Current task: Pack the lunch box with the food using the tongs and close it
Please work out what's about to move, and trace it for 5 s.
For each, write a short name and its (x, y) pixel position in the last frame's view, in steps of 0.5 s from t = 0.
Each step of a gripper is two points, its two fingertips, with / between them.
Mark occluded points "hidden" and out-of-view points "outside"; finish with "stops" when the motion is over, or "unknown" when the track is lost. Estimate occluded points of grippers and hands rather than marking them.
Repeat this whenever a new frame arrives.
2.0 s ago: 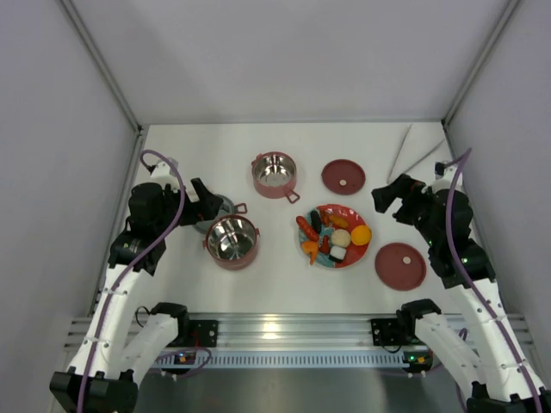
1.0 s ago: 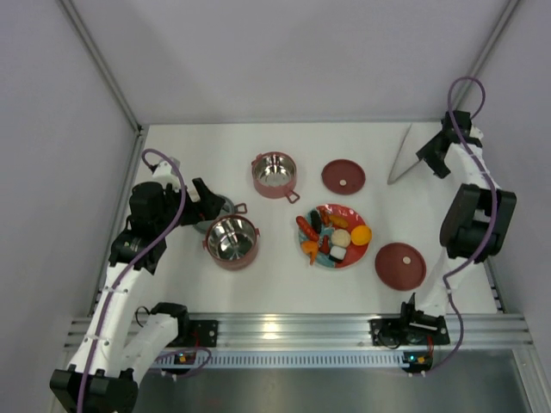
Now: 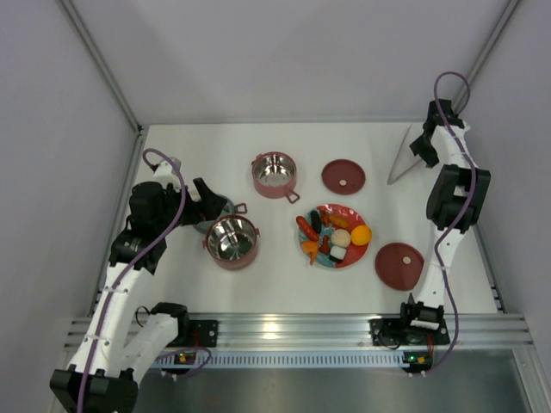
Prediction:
metal tongs: (413, 155) (413, 155) (412, 156) (417, 141) (366, 153) (331, 167) (322, 171) (314, 170) (312, 169) stops
robot's left gripper: (199, 203)/(225, 200) (200, 203)/(225, 199) (200, 203)/(225, 199) (214, 199)/(236, 198) (265, 192)/(274, 196) (314, 217)/(323, 226) (320, 208)/(329, 218) (325, 206)/(329, 212) (323, 206)/(324, 208) (322, 210)/(324, 211) (321, 212)/(323, 215)
robot's right gripper: (415, 157)/(426, 167) (412, 160)/(421, 168) (413, 169)/(414, 169) (419, 160)/(420, 161) (366, 165)/(366, 166) (330, 182)/(330, 182) (319, 188)/(319, 189) (307, 185)/(307, 185) (304, 179)/(304, 179) (305, 175)/(306, 175) (305, 169)/(306, 169)

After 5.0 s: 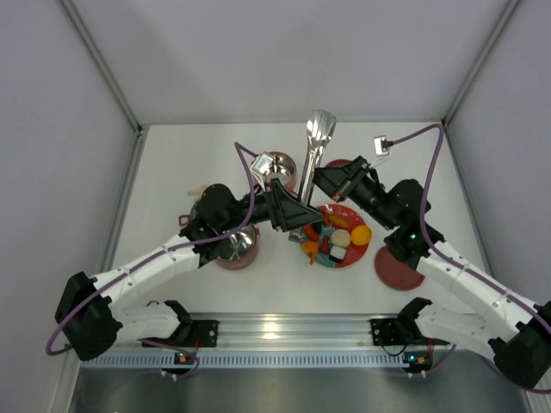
metal tongs: (311, 173) (319, 176) (321, 175) (323, 175) (323, 174) (324, 174) (325, 175) (327, 175) (322, 173) (309, 174) (297, 200)
robot's left gripper: (320, 212)/(323, 215) (320, 214)/(322, 219) (319, 213)/(321, 217) (319, 213)/(321, 217) (317, 211)/(319, 220) (318, 213)/(319, 217) (318, 213)/(319, 217) (316, 213)/(317, 217) (309, 212)/(312, 217) (292, 205)/(302, 209) (280, 218)/(295, 222)
robot's right gripper: (306, 169)/(306, 169) (316, 173)/(316, 173) (314, 169)/(314, 169) (314, 167)/(314, 167) (311, 167)/(311, 167) (314, 166)/(314, 166) (313, 167)/(313, 167) (326, 169)/(325, 167) (347, 165)/(352, 168) (369, 172)/(380, 177) (370, 186)/(385, 190)

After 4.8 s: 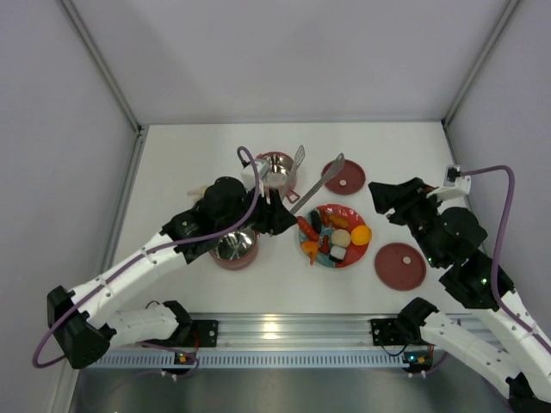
metal tongs: (299, 189) (294, 222) (284, 243) (276, 244) (277, 244) (277, 244) (277, 244) (275, 237) (282, 221) (300, 212) (315, 214)
robot's left gripper: (283, 215)/(297, 219) (281, 220)/(293, 223) (281, 220)/(293, 224) (274, 228)/(285, 231) (275, 248)/(285, 250) (276, 255)/(287, 258) (284, 253)/(290, 255) (283, 252)/(283, 252) (291, 223)/(291, 223) (308, 224)/(308, 224) (324, 233)/(324, 233)
robot's right gripper: (371, 182)/(385, 187) (370, 188)/(385, 193) (344, 200)/(358, 202) (327, 228)/(338, 229) (335, 226)/(346, 227) (337, 227)/(348, 228) (338, 227)/(349, 228) (338, 227)/(349, 228) (336, 225)/(348, 226) (339, 205)/(350, 202) (337, 201)/(345, 195)

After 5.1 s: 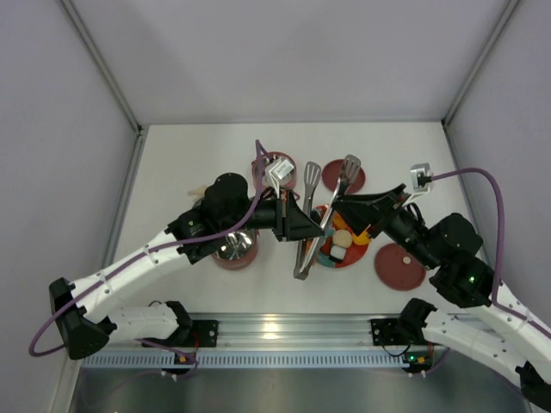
metal tongs: (318, 214) (324, 210) (329, 210) (331, 209) (334, 208) (336, 203) (331, 200) (330, 197) (334, 197) (333, 192) (328, 185)
robot's left gripper: (325, 232)/(325, 232) (328, 228)/(328, 228) (330, 229)/(330, 229) (331, 229)/(331, 229) (331, 229)/(330, 232) (318, 220)/(323, 229) (323, 218)/(330, 230) (331, 221)/(332, 234) (332, 222)/(330, 231) (332, 219)/(329, 227) (328, 216)/(327, 225)
robot's right gripper: (333, 201)/(342, 195) (335, 201)/(341, 196) (332, 203)/(336, 198) (333, 203)/(335, 200) (330, 204)/(330, 203) (331, 198)/(331, 198) (324, 192)/(324, 192) (329, 193)/(329, 192) (334, 200)/(334, 200) (330, 192)/(330, 191) (326, 184)/(326, 184)

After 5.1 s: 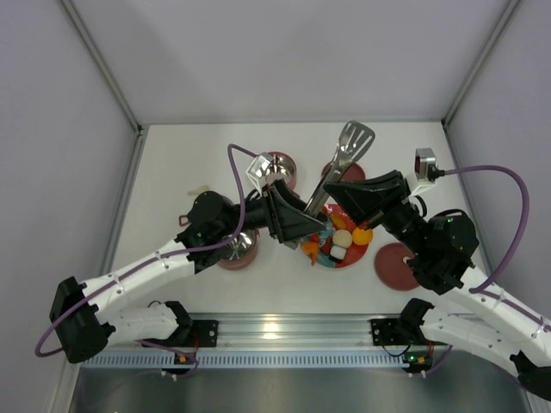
metal tongs: (327, 183) (325, 179) (325, 177) (325, 177) (325, 178) (323, 179) (320, 181) (309, 186) (299, 195) (294, 203) (291, 219)
robot's left gripper: (327, 216)/(326, 225) (327, 214)/(326, 222) (327, 214)/(326, 219) (327, 213)/(326, 219) (325, 214)/(325, 219) (323, 214)/(326, 217) (317, 214)/(321, 217) (300, 216)/(309, 219) (286, 223)/(299, 227) (281, 227)/(295, 231) (279, 240)/(294, 245)
robot's right gripper: (326, 182)/(326, 182) (322, 180)/(322, 179) (323, 179)/(323, 178) (325, 181)/(326, 180) (326, 179)/(327, 178) (326, 184)/(331, 174) (330, 178)/(341, 172) (341, 176)/(357, 174) (346, 182)/(363, 181) (349, 185)/(367, 185) (352, 189)/(371, 190)

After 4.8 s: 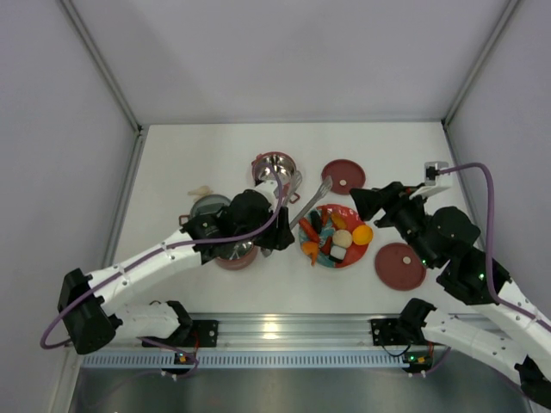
metal tongs: (292, 212) (290, 233) (289, 240) (300, 247) (314, 251) (318, 253) (318, 254) (318, 250) (317, 239) (300, 216) (280, 196)
round beige bun: (342, 238) (342, 238) (342, 238) (342, 238) (342, 238) (342, 238) (342, 238) (342, 232) (341, 217) (326, 198) hidden
robot's left gripper: (278, 235)/(293, 239) (274, 254)/(289, 259) (271, 261)/(286, 266) (282, 264)/(297, 272) (292, 267)/(306, 276) (296, 269)/(308, 278) (299, 270)/(308, 277) (302, 269)/(309, 274) (305, 258)/(311, 262) (280, 223)/(288, 225) (260, 199)/(268, 199)
robot's right gripper: (352, 188)/(370, 188) (353, 191)/(373, 192) (353, 193)/(372, 193) (353, 194)/(373, 195) (360, 196)/(380, 196) (365, 198)/(384, 199) (364, 200)/(384, 201) (364, 200)/(384, 201) (364, 200)/(384, 201) (362, 200)/(381, 200) (358, 201)/(377, 201)

